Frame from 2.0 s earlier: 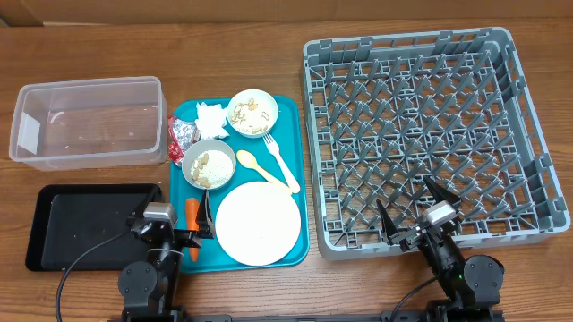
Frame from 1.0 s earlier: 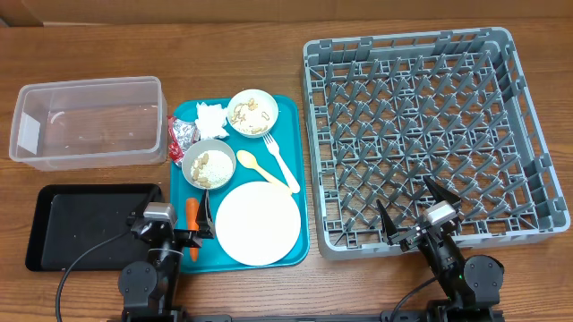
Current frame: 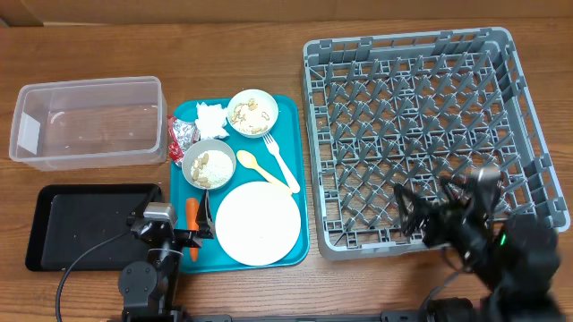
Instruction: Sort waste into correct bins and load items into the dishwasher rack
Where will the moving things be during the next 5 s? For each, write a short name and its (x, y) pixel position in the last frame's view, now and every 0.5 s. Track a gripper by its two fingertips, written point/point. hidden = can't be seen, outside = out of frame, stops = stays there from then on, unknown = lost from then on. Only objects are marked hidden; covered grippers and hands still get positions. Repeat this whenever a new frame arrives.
white cup: (256, 222) (256, 222) (256, 222) (256, 222) (256, 222) (256, 213) (255, 192) (258, 165) (277, 119) (296, 120) (307, 128)
robot's left gripper: (158, 188)/(205, 191) (158, 188)/(205, 191) (169, 191)/(212, 194) (139, 223)/(188, 212) (187, 226)/(221, 214) (215, 231)/(244, 228) (237, 218)/(237, 218) (242, 154)/(242, 154) (268, 108)/(269, 108) (285, 120)/(285, 120) (297, 125)/(297, 125)
robot's right gripper: (396, 186)/(439, 177) (372, 150)/(409, 151) (312, 175)/(347, 163) (301, 170)/(328, 163) (330, 153)/(358, 156) (374, 151)/(403, 161) (380, 156)/(409, 166) (362, 154)/(395, 157) (315, 136)/(333, 119) (311, 144)/(319, 109) (313, 150)/(315, 118)

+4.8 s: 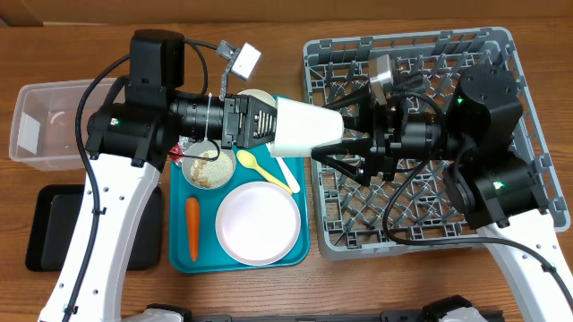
white cup: (307, 128) (310, 131) (371, 128) (419, 142) (434, 172) (449, 201) (449, 201) (449, 201) hidden hidden (449, 201)
robot's left gripper: (296, 125)/(297, 125) (295, 121)/(299, 125) (261, 117)/(273, 115) (231, 134)/(255, 129) (226, 138)/(252, 133) (225, 141)/(252, 135) (215, 154)/(246, 149) (206, 197)/(229, 189) (178, 213)/(204, 203) (205, 245)/(221, 239) (216, 246)/(219, 244)
robot's right gripper: (312, 153)/(315, 115) (314, 153)/(315, 123) (370, 130)/(385, 115) (453, 178)/(481, 194) (456, 183)/(483, 201) (450, 170)/(484, 191) (413, 144)/(449, 157) (346, 151)/(374, 149) (313, 160)/(343, 155) (332, 154)/(370, 150) (340, 157)/(378, 154)

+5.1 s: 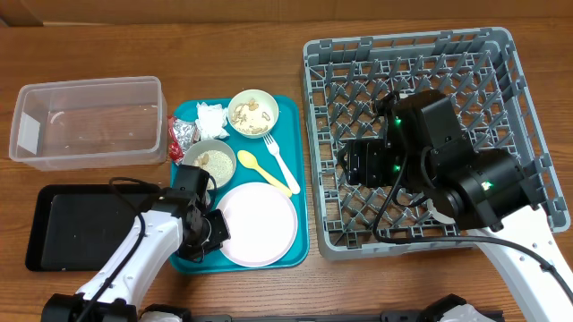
pale pink plate: (256, 224) (258, 196) (268, 152) (278, 145) (349, 126) (434, 101) (466, 101) (463, 112) (463, 118) stops
robot's left gripper: (219, 244)/(219, 244) (213, 215)/(214, 215) (215, 162)/(216, 162) (228, 159)/(228, 159) (224, 155)/(240, 153) (205, 165)/(235, 160) (204, 165)/(235, 160) (203, 165)/(236, 159) (193, 177)/(228, 171) (149, 185)/(186, 171) (100, 218)/(159, 191)
robot's right gripper: (340, 157)/(378, 155) (349, 152)/(386, 152) (322, 167)/(351, 152) (304, 150)/(320, 132) (316, 143)/(317, 142) (456, 109)/(460, 110) (488, 112)/(492, 112) (471, 111)/(499, 111) (459, 74)/(501, 82) (331, 120)/(360, 114) (272, 163)/(295, 154)

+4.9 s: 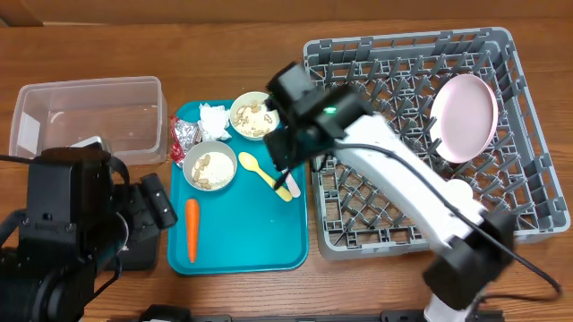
yellow spoon: (264, 175) (264, 175) (265, 172) (267, 168) (276, 160) (317, 134) (323, 147) stops
robot's left gripper: (110, 214)/(163, 191) (85, 225)/(145, 194) stops
robot's right gripper: (273, 158)/(299, 147) (258, 177)/(277, 167) (259, 184)/(274, 176) (272, 186)/(275, 184) (276, 149)/(279, 147) (326, 125)/(330, 124) (293, 139)/(314, 131) (270, 166)/(290, 156) (268, 170)/(286, 161) (276, 171)/(282, 168) (281, 168)/(283, 167)

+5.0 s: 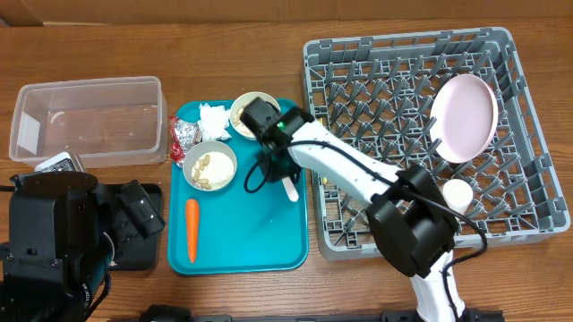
white fork: (281, 170) (310, 144) (330, 137) (334, 155) stops
orange carrot: (192, 229) (192, 229) (192, 229) (192, 229) (192, 229) (192, 229) (192, 229) (192, 229) (196, 230) (192, 233) (176, 237)
robot's left gripper: (84, 226)/(145, 193) (84, 226)/(145, 193) (84, 226)/(145, 193) (84, 226)/(145, 193) (85, 221)/(145, 189) (113, 217)/(170, 188) (148, 240)/(195, 216) (169, 228)/(207, 208) (182, 222)/(210, 210) (192, 221)/(203, 216) (158, 223)/(170, 215)
robot's right gripper: (281, 168)/(283, 167) (309, 124)/(312, 123) (315, 135)/(338, 130) (299, 127)/(323, 122) (290, 128)/(313, 123) (296, 124)/(320, 122) (320, 115)/(347, 116) (329, 118)/(357, 120) stops

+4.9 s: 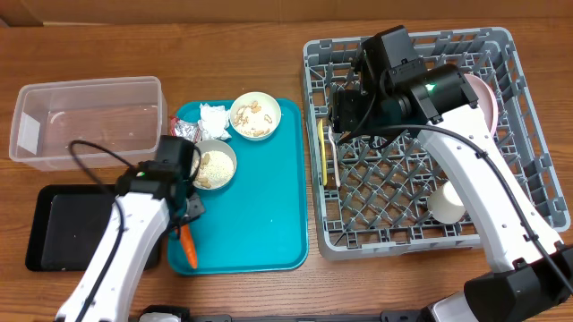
orange carrot: (185, 237) (140, 238) (116, 248) (121, 254) stops
grey bowl of rice and peanuts: (209, 165) (209, 165) (209, 165) (209, 165) (209, 165) (209, 165) (209, 169) (198, 182) (154, 189) (129, 201) (114, 207)
robot's left gripper: (169, 220)/(182, 214) (117, 230)/(126, 218) (90, 246)/(96, 233) (90, 252)/(104, 225) (189, 176)/(228, 176) (223, 168)/(245, 171) (235, 171)/(235, 171) (234, 189)/(234, 189) (173, 170)/(173, 170) (139, 188)/(139, 187) (118, 201)/(118, 201)
robot's right gripper: (330, 120)/(359, 122) (331, 124)/(361, 126) (333, 127)/(362, 129) (333, 130)/(364, 132) (383, 101)/(419, 121) (381, 105)/(425, 123) (382, 106)/(427, 124) (384, 109)/(429, 127) stops

